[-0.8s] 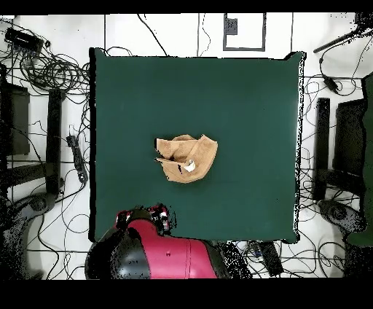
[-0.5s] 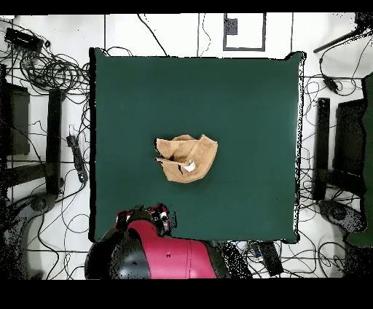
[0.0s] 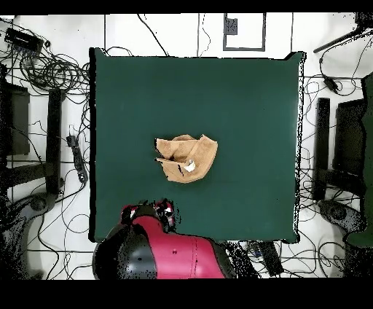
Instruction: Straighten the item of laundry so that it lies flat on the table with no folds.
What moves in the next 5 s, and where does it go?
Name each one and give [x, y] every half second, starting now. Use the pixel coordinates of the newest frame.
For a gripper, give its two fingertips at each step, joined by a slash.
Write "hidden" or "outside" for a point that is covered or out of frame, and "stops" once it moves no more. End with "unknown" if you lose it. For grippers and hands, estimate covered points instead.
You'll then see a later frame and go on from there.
gripper: [149, 200]/[164, 199] [153, 188]/[167, 188] [155, 186]/[168, 185] [157, 190]/[169, 189] [162, 186]/[174, 185] [165, 175]/[177, 175] [168, 162]/[180, 161] [167, 149]/[180, 149] [166, 148]/[178, 150] [169, 150]/[181, 151] [172, 155]/[184, 156]

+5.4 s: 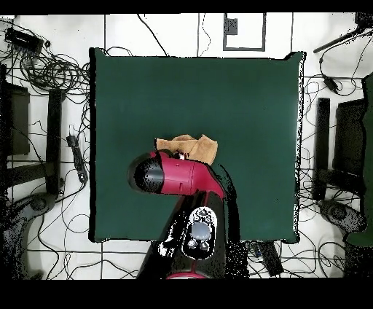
gripper: [171, 155]/[183, 155] [163, 150]/[175, 150] [157, 145]/[169, 144] [159, 149]/[171, 148] [160, 153]/[171, 150] [153, 152]/[164, 148] [147, 151]/[158, 147] [150, 155]/[161, 150] [152, 160]/[162, 154] [153, 164]/[162, 158] [153, 166]/[162, 160]

